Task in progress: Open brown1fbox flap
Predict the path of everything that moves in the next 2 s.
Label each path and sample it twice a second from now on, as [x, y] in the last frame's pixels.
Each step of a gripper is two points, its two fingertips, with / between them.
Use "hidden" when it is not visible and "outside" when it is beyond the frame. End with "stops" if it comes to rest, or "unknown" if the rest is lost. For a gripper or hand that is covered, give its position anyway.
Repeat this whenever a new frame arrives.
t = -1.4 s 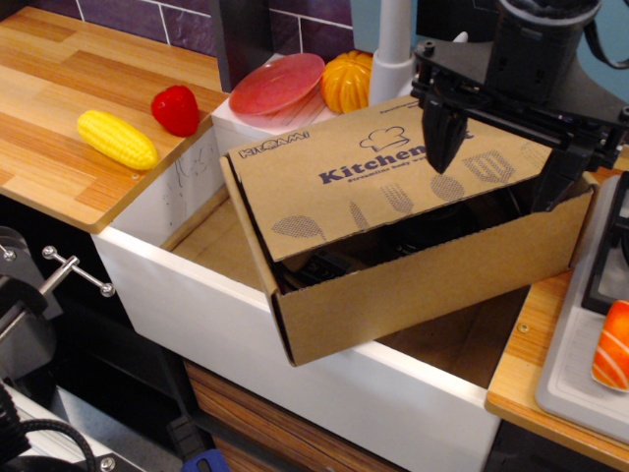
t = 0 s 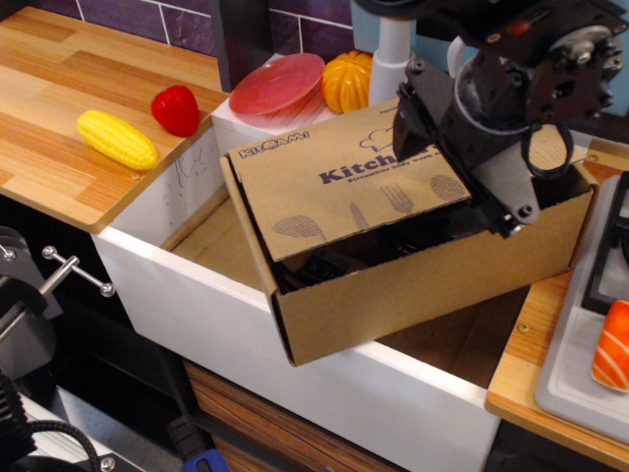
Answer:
brown cardboard box: [398, 221] [391, 206] [383, 192] [363, 151] [361, 140]
black robot gripper: [399, 160]/[450, 230] [387, 110]/[414, 189] [375, 59]/[378, 147] outside outside

